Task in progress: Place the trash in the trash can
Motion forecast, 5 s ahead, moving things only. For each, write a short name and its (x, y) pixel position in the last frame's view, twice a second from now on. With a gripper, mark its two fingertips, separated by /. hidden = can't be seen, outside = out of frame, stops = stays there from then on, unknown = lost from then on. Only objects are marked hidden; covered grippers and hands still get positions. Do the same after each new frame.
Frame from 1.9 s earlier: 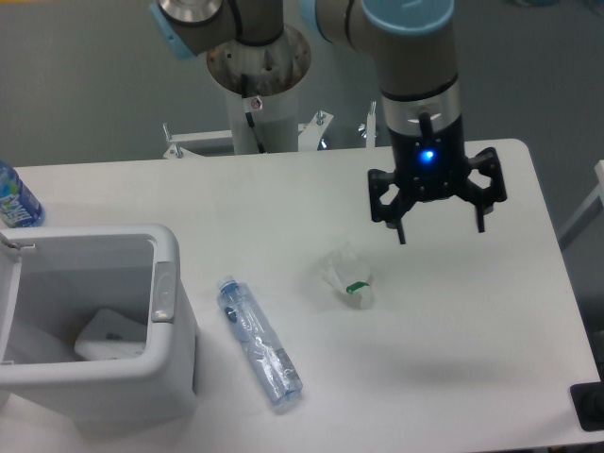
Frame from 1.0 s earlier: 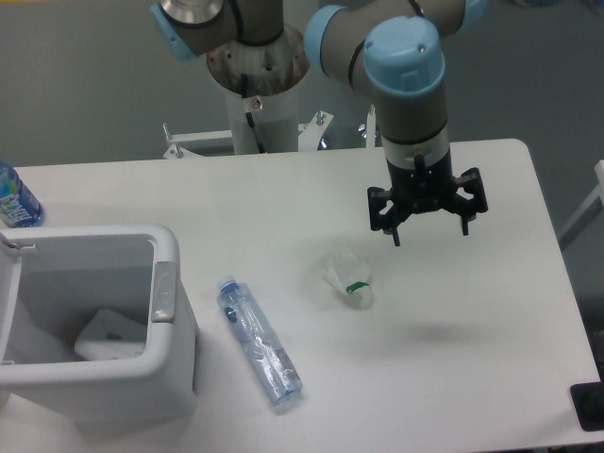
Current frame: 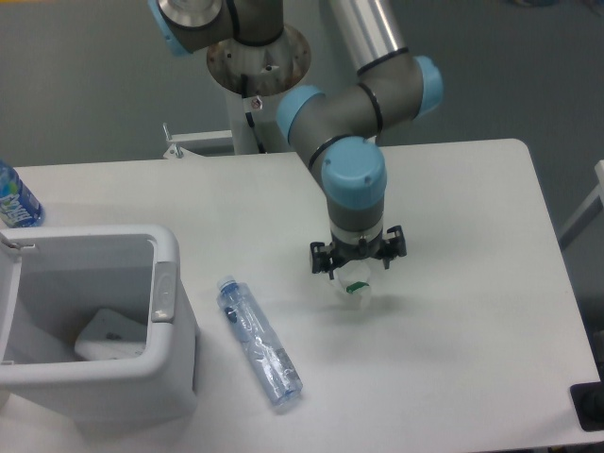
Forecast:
crumpled white and green wrapper: (348, 277) (348, 277) (357, 285) (376, 292) (394, 299) (323, 302) (75, 286) (131, 324) (137, 324) (142, 324) (143, 324)
gripper: (385, 266)/(335, 276) (367, 281)/(320, 290) (351, 281)/(351, 281) (383, 271)/(383, 271) (407, 280)/(407, 280) (324, 277)/(324, 277) (79, 264)/(77, 264) (108, 261)/(18, 238) (342, 279)/(269, 284) (441, 274)/(383, 297) (379, 340)/(323, 362)

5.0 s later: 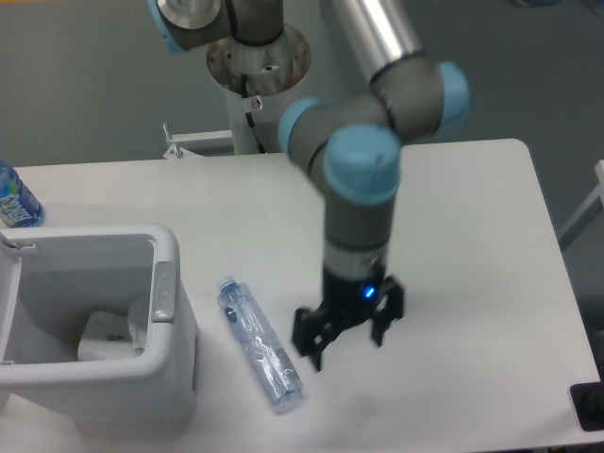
clear plastic bottle: (261, 344) (261, 344) (261, 344) (261, 344) (262, 339) (275, 337) (333, 338) (327, 321) (127, 302) (104, 327) (88, 340)
gripper: (379, 340)/(323, 362) (330, 374)/(278, 393) (312, 381)/(262, 398) (310, 380)/(261, 397) (301, 382)/(269, 393) (302, 380)/(271, 390) (387, 381)/(349, 395) (385, 345)/(328, 357) (161, 335)/(95, 334) (86, 346)/outside (204, 337)/(105, 339)

